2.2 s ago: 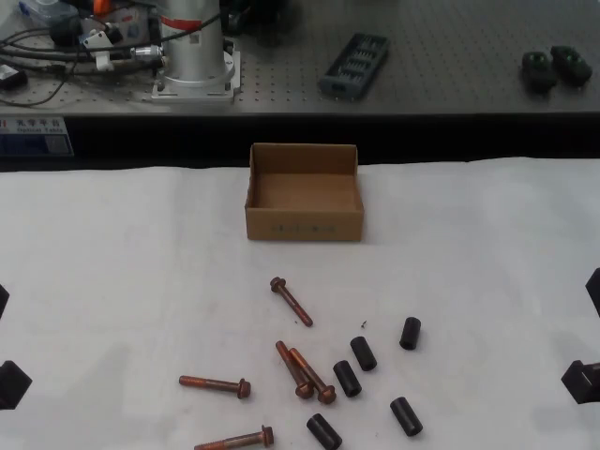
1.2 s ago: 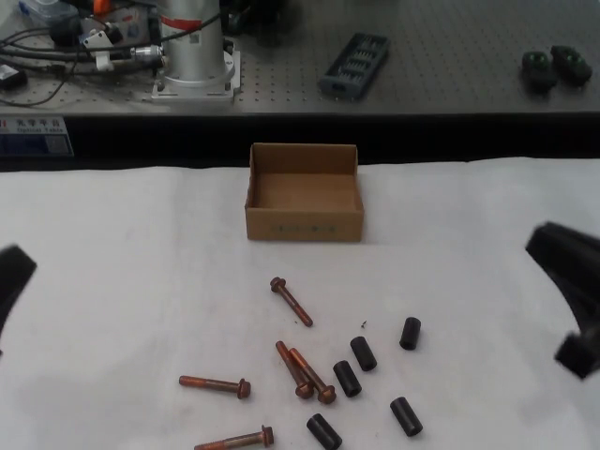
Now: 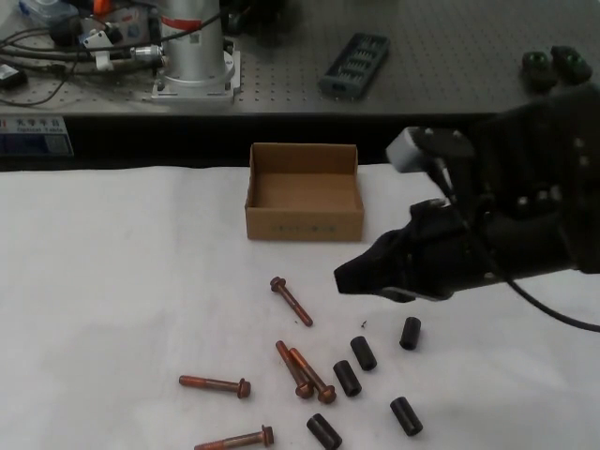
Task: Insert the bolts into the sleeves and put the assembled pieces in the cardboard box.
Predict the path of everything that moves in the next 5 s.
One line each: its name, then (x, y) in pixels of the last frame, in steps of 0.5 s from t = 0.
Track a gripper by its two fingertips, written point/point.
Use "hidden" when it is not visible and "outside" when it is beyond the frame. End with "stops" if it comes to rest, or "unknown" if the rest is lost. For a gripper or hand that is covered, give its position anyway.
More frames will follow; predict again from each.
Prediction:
robot's left gripper: outside outside outside/(0, 232) outside outside outside outside stops
robot's right gripper: (343, 279)/(346, 279) (325, 271)/(327, 270) (306, 267)/(308, 266) (307, 256)/(309, 256) (313, 280)/(315, 279) (287, 279)/(292, 277) (285, 292)/(303, 281) (281, 302)/(296, 293) (279, 293)/(293, 284) (283, 304)/(297, 295) (294, 297)/(298, 295)

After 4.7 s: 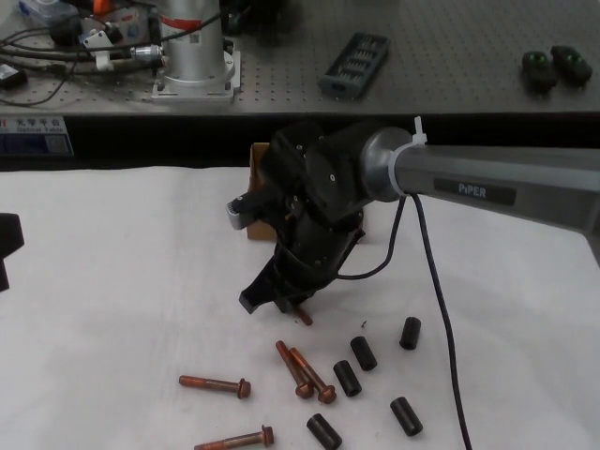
copper-colored flange bolt: (291, 301) (285, 288) (300, 219) (330, 112) (360, 5) (420, 53) (481, 101) (507, 106) (533, 110) (557, 125) (575, 168)
robot's left gripper: outside/(1, 231) outside/(1, 231) outside/(3, 253) (8, 270)/(11, 270) (19, 273)/(22, 273) (121, 277)/(125, 277) (209, 294)/(220, 293) (277, 358)/(288, 354) (332, 392)/(344, 387) (311, 439)/(323, 435) (336, 419)/(347, 414)
robot's right gripper: (288, 302)/(299, 295) (293, 295)/(297, 292) (259, 198)/(263, 195) (316, 18)/(322, 16) outside outside (477, 103)/(483, 101) (482, 117)/(488, 115) (495, 118)/(501, 117) (566, 126)/(573, 123) (579, 149)/(586, 148)

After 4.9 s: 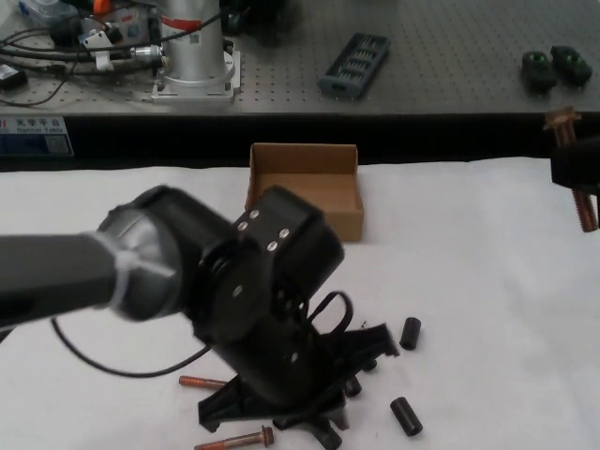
copper-colored flange bolt: (575, 169) (575, 165) (575, 157) (575, 155) stops
robot's left gripper: (329, 428)/(341, 423) (340, 413)/(351, 408) (341, 415)/(352, 411) (342, 425)/(354, 420) (352, 422)/(364, 418) (358, 421)/(370, 415) (358, 419)/(370, 416) (367, 422)/(378, 423) stops
robot's right gripper: (579, 152)/(586, 150) (579, 148)/(586, 146) (579, 140)/(586, 138) (579, 138)/(586, 136) stops

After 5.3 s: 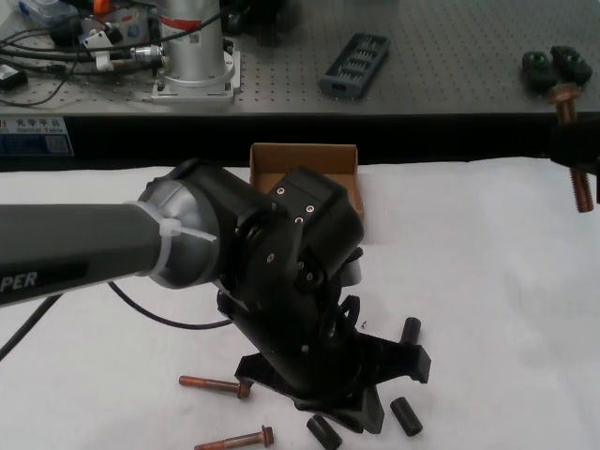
copper-colored flange bolt: (574, 146) (569, 161) (569, 160) (561, 165) (560, 165) (562, 164) (561, 164) (560, 165) (558, 163) (557, 157) (558, 157)
robot's left gripper: (368, 422)/(379, 422) (368, 423)/(380, 420) (368, 423)/(380, 420) (359, 415)/(370, 416) (351, 419)/(363, 419) (355, 413)/(367, 413) (348, 415)/(359, 416) (343, 394)/(355, 395) (353, 390)/(364, 391) (357, 402)/(368, 398) (353, 432)/(371, 420)
robot's right gripper: (579, 131)/(585, 129) (574, 144)/(581, 142) (574, 144)/(581, 142) (567, 147)/(573, 145) (563, 147)/(570, 147) (567, 146)/(573, 146) (564, 147)/(571, 147) (564, 147)/(570, 147) (563, 143)/(570, 143) stops

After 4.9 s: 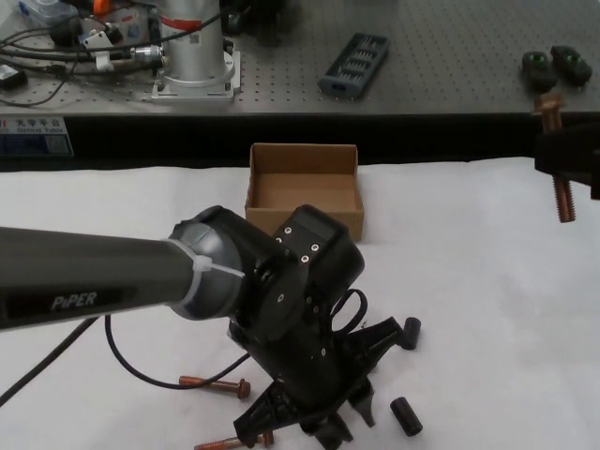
black cylindrical sleeve: (324, 432) (317, 436) (317, 436) (317, 436) (317, 436) (317, 436) (317, 436) (318, 436) (319, 436) (320, 437) (332, 418)
robot's left gripper: (356, 430)/(367, 422) (347, 410)/(369, 392) (316, 433)/(339, 416) (291, 436)/(316, 419) (302, 434)/(325, 415) (299, 436)/(321, 417) (312, 441)/(333, 422) (307, 447)/(329, 428) outside/(329, 431) outside/(333, 438) (334, 436)/(349, 424)

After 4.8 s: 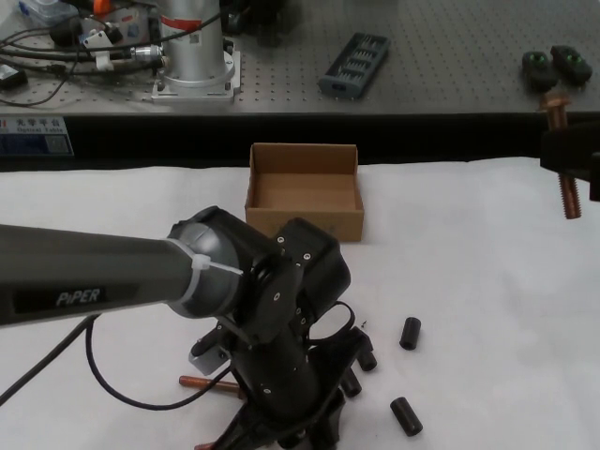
copper-colored flange bolt: (563, 154) (562, 155) (550, 136) (538, 118) (450, 152) (389, 222) (374, 231) (365, 245) (363, 271) (365, 291) (367, 281)
black cylindrical sleeve: (321, 438) (350, 389) (338, 351) (326, 312) (296, 340) (276, 361) (291, 374) (312, 376) (340, 370) (356, 378) (367, 373)
robot's left gripper: outside/(333, 439) (349, 399)/(364, 391) (364, 325)/(381, 324) (321, 322)/(339, 325) (295, 344)/(312, 348) (273, 367)/(288, 374) (292, 379)/(306, 391) (306, 383)/(320, 394) (329, 378)/(343, 387) (352, 383)/(365, 394) (365, 382)/(377, 393)
robot's right gripper: (568, 137)/(575, 136) (562, 134)/(568, 133) (543, 97)/(548, 96) (525, 112)/(529, 112) (450, 139)/(452, 139) (389, 211)/(390, 211) (366, 218)/(367, 219) (363, 237)/(363, 237) (359, 264)/(359, 264) (363, 291)/(364, 290) (365, 269)/(366, 267)

